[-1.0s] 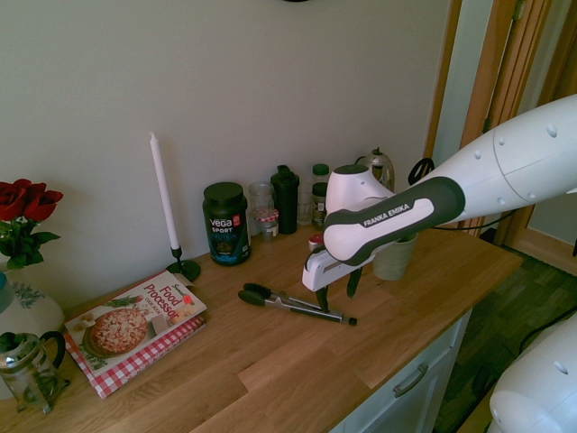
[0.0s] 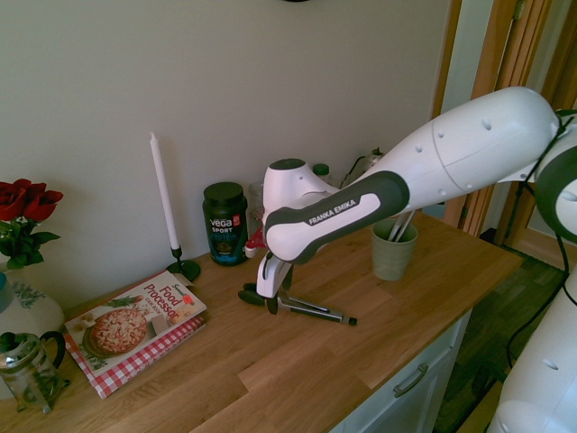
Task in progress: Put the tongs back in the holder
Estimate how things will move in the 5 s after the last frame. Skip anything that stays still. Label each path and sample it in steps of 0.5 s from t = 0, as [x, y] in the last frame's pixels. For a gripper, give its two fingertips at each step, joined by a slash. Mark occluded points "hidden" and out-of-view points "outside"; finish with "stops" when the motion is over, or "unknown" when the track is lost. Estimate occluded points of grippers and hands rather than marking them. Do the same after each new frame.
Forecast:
metal tongs with dark tips: [290, 303] [290, 303] [290, 303] [290, 303] [288, 287] [285, 270] [288, 230] [298, 186] [371, 110] [395, 152] [400, 198]
robot gripper: [273, 314]/[287, 290] [272, 316]/[284, 292] [270, 318]/[281, 295] [271, 316]/[278, 301] [270, 292]/[276, 281] [269, 266]/[274, 259] [281, 226]/[285, 220] [297, 184]/[301, 178] [370, 108]/[372, 104] [395, 146]/[398, 142] [401, 190]/[404, 186]

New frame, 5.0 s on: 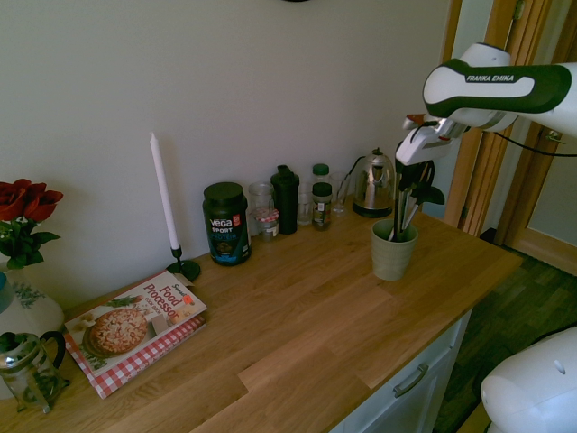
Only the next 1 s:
metal tongs with dark tips: [400, 198] [397, 206] [394, 214]
robot gripper: [401, 190]/[404, 186] [395, 195]/[407, 190] [389, 200]/[411, 193]

